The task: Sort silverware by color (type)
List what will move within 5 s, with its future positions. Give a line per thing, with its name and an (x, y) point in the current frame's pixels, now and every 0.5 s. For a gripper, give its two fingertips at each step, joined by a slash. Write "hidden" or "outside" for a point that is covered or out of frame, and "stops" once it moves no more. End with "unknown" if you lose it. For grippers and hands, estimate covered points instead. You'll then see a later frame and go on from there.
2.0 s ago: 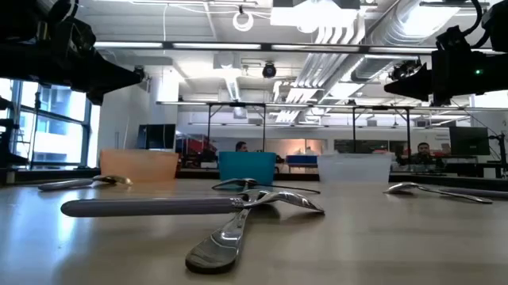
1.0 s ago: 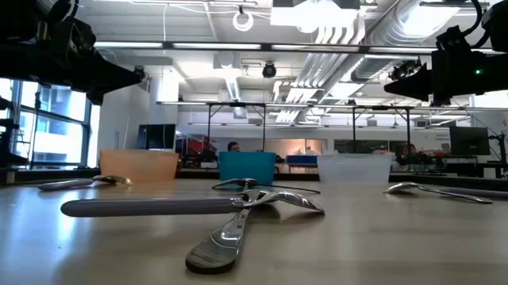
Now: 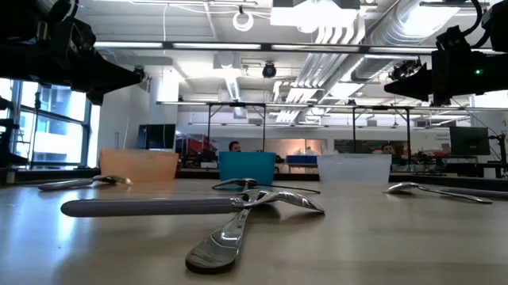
robot's right gripper: (386, 89)/(386, 89) (386, 90)/(386, 90) (386, 87)/(386, 87) (389, 48)/(389, 48) (389, 43)/(389, 43) (388, 58)/(388, 58) (386, 58)/(386, 58) (383, 74)/(383, 74) (381, 79)/(381, 79) (392, 97)/(392, 97) (457, 145)/(454, 147)

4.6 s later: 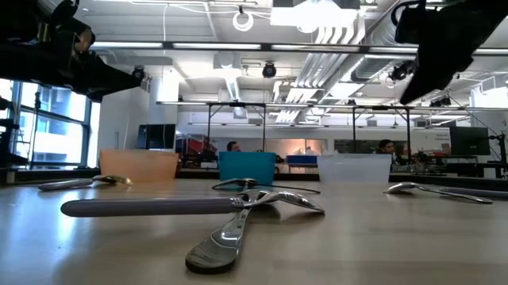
gray-handled utensil: (454, 191) (454, 191) (454, 191) (456, 191) (443, 180) (392, 137) (361, 130) (359, 142) (358, 154) (357, 162) hidden
robot's left gripper: (141, 83)/(140, 83) (142, 73)/(142, 73) (142, 76)/(142, 76) (142, 76)/(142, 75) (142, 76)/(142, 75) (142, 76)/(142, 75) (142, 77)/(142, 77) (141, 82)/(141, 82) stops
robot's right gripper: (404, 104)/(404, 104) (459, 152)/(454, 152) (465, 199)/(460, 196) (464, 201)/(463, 200) (442, 181)/(442, 181) (374, 117)/(376, 117) (351, 146)/(353, 146) (349, 171)/(351, 171) (351, 174)/(354, 175) (350, 173)/(357, 174) (348, 129)/(350, 129)

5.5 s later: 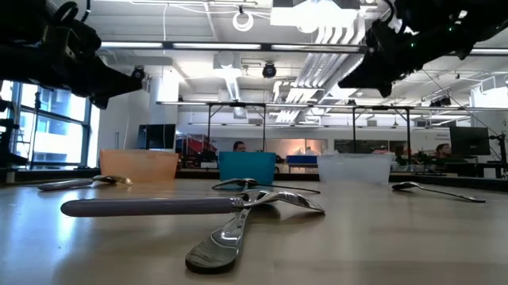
silver spoon: hidden hidden hidden hidden hidden hidden hidden (138, 104) (141, 137) (140, 152) hidden
robot's left gripper: (141, 88)/(141, 87) (145, 100)/(145, 100) (99, 103)/(98, 103) outside outside outside (85, 95)/(85, 95) (148, 104)/(148, 104) (147, 140)/(147, 140) (144, 155)/(144, 155) (145, 164)/(146, 164)
robot's right gripper: (339, 84)/(339, 85) (338, 73)/(338, 73) (339, 67)/(339, 67) (340, 66)/(340, 66) (339, 70)/(339, 70) (339, 72)/(339, 72) stops

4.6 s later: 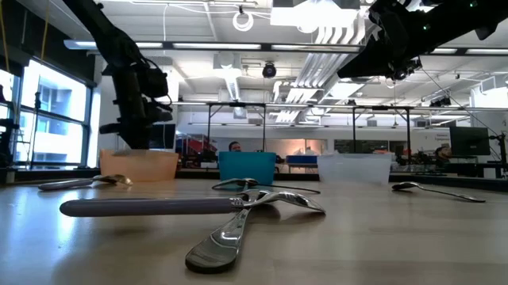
robot's left gripper: (143, 157)/(143, 157) (146, 165)/(147, 165) (146, 149)/(151, 148) (159, 128)/(160, 127) (167, 107)/(167, 105) (172, 90)/(171, 89) (172, 90)/(171, 89) (172, 90)/(171, 89) (173, 87)/(172, 86) (171, 93)/(170, 92) (169, 99)/(168, 98)
robot's right gripper: (339, 74)/(339, 74) (339, 75)/(339, 75) (339, 76)/(339, 76) (327, 88)/(327, 91) (305, 82)/(304, 87) (296, 84)/(299, 89) (278, 126)/(283, 130) (306, 147)/(305, 152) outside/(477, 175) outside outside

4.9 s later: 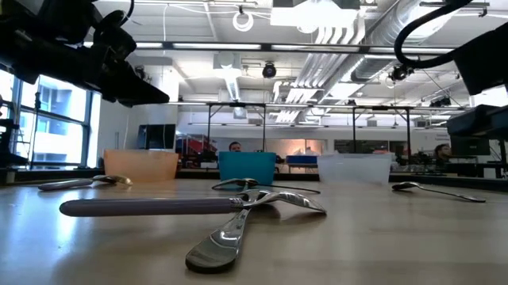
gold utensil: hidden hidden hidden (438, 129) (358, 118) (259, 105) (245, 133) (251, 149) (253, 149) hidden hidden
robot's right gripper: outside outside outside (489, 158)/(486, 159) (288, 119)/(288, 120) (250, 101)/(251, 101) (235, 136)/(236, 137) (246, 152)/(246, 152) (252, 153)/(253, 154) (253, 161)/(254, 161) (248, 166)/(252, 169)

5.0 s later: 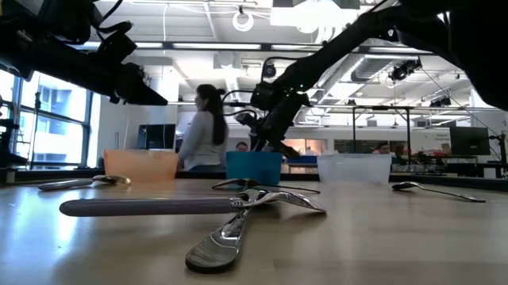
silver fork: (264, 186) (264, 186) (264, 186) (264, 186) (264, 186) (264, 186) (264, 186) (264, 186) (265, 177) (267, 129) (269, 82)
robot's left gripper: (167, 102)/(168, 102) (168, 102)/(169, 101) (170, 99)/(171, 98) (202, 98)/(202, 98) (219, 92)/(219, 92) (208, 105)/(208, 105) (199, 113)/(199, 112) (199, 108)/(199, 108) (198, 104)/(198, 104) (198, 99)/(198, 99) (202, 70)/(202, 70)
robot's right gripper: (248, 166)/(252, 169) (245, 130)/(247, 132) (261, 121)/(261, 121) (284, 83)/(284, 83) (304, 77)/(304, 77) (308, 86)/(307, 89) (295, 126)/(297, 131) (262, 168)/(266, 168) (261, 190)/(264, 190) (258, 167)/(258, 167) (264, 81)/(264, 81)

